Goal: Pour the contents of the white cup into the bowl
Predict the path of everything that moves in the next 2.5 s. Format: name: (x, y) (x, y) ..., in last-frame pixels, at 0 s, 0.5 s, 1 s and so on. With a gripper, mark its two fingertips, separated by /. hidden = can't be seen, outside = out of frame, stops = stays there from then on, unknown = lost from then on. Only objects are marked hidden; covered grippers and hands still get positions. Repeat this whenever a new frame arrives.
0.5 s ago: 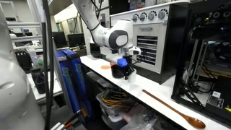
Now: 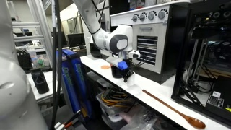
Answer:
gripper: (126, 81)/(125, 81) (126, 83)/(125, 82) (126, 83)/(125, 82) (129, 83)/(123, 80) (126, 69)/(117, 65) (113, 44)/(104, 42)

